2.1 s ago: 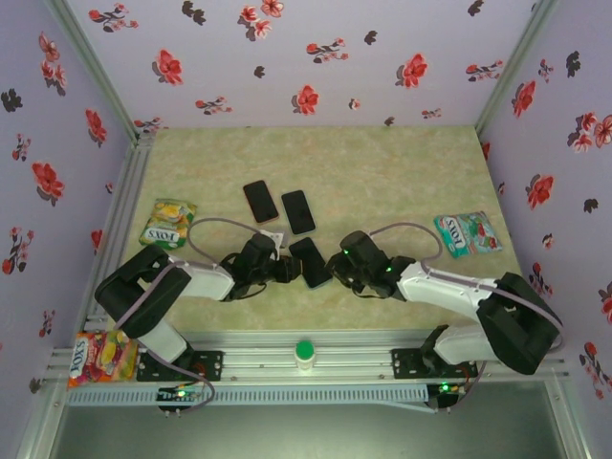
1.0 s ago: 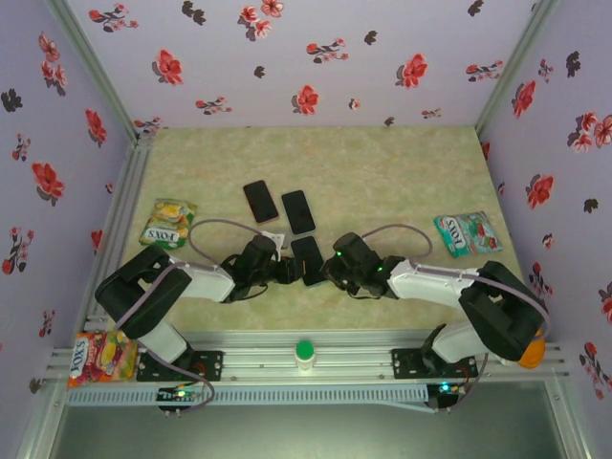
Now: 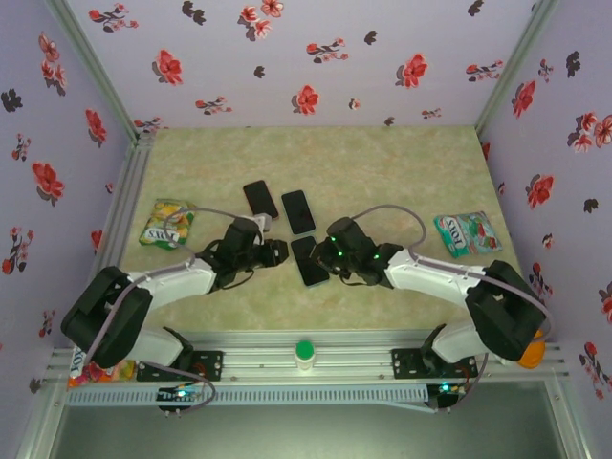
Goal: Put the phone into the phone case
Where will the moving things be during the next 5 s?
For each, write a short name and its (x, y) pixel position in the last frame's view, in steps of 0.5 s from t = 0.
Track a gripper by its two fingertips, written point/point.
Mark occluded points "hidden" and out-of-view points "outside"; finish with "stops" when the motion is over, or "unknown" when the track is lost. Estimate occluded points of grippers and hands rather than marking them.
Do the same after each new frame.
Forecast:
black phone: (309, 261) (309, 261) (309, 261) (309, 261) (309, 261) (309, 261) (311, 261) (315, 260) (322, 259) stops
light blue phone case: (309, 261) (309, 261) (309, 261) (309, 261) (309, 261) (309, 261) (311, 261) (315, 261) (322, 259) stops
robot's left gripper: (280, 250)/(288, 249) (278, 238)/(284, 236) (282, 234)/(289, 233) (283, 234)/(289, 232) (283, 235)/(289, 233) (263, 237)/(270, 235) (254, 236)/(260, 233) (254, 236)/(260, 234) (255, 238)/(262, 236) (272, 230)/(279, 228) (289, 234)/(298, 232)
robot's right gripper: (315, 255)/(319, 258) (310, 272)/(310, 273) (304, 281)/(305, 281) (301, 283)/(302, 283) (301, 281)/(301, 281) (288, 278)/(289, 278) (297, 289)/(298, 289) (312, 288)/(312, 288) (334, 282)/(335, 282) (332, 273)/(334, 273) (345, 279)/(348, 280)

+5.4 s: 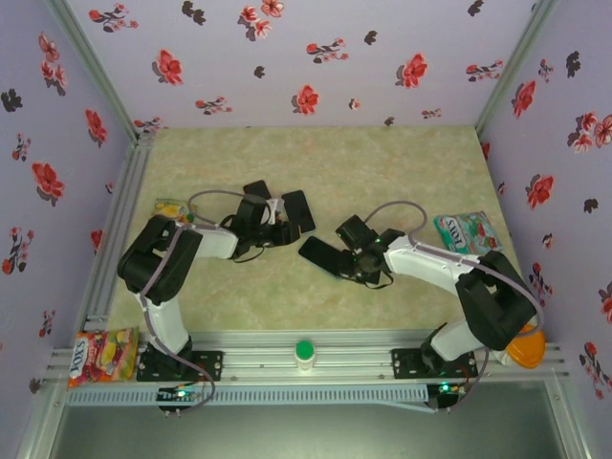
robot's left gripper: (292, 235)/(301, 233) (299, 236)/(308, 235) (299, 237)/(308, 235) (298, 242)/(306, 240) (297, 243)/(306, 242) (297, 244)/(306, 242) (297, 244)/(306, 243) (297, 244)/(306, 243) (297, 244)/(306, 242) (297, 244)/(306, 243) (295, 248)/(304, 247)
robot's right gripper: (348, 275)/(351, 275) (348, 275)/(350, 276) (345, 273)/(347, 273) (342, 270)/(343, 270) (340, 275)/(341, 275) (339, 275)/(340, 275) (339, 277)/(340, 277) (338, 278)/(339, 279) (337, 280)/(338, 280) (337, 280)/(337, 280) (339, 267)/(340, 267)

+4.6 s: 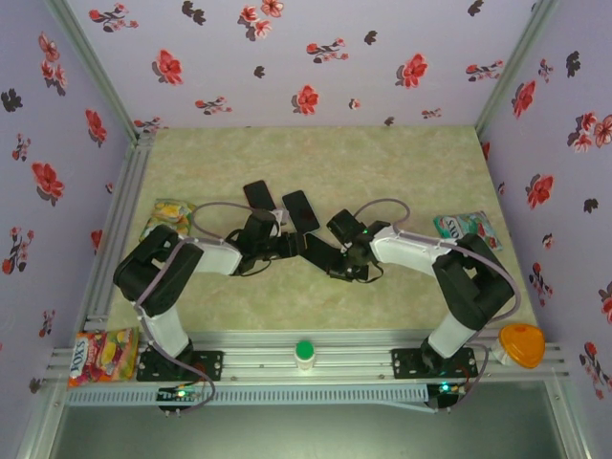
robot's right gripper: (337, 279)/(337, 279) (340, 262)/(341, 262) (343, 268)/(343, 268) (334, 276)/(335, 276) (335, 274)/(336, 274) (337, 276)/(338, 276) (336, 278)/(337, 278) (336, 276)/(337, 276) (347, 246)/(347, 246) (351, 250)/(352, 251) (350, 256)/(351, 256)

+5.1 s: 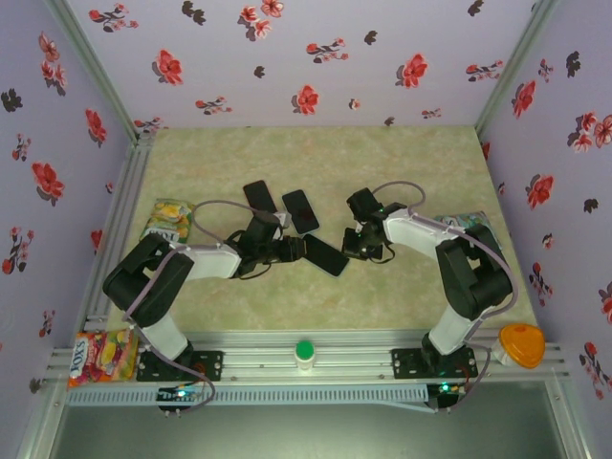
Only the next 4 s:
robot's left gripper: (296, 248)/(304, 248) (296, 249)/(305, 248) (296, 249)/(305, 248) (297, 249)/(306, 248) (297, 248)/(306, 247) (278, 227)/(304, 226) (195, 206)/(228, 198) (158, 213)/(192, 205) (165, 219)/(198, 214)
robot's right gripper: (350, 256)/(351, 256) (347, 256)/(348, 256) (348, 258)/(348, 259) (347, 261)/(348, 261) (347, 260)/(348, 260) (359, 216)/(391, 222) (410, 215)/(442, 224) (412, 209)/(444, 216) (411, 209)/(443, 215)

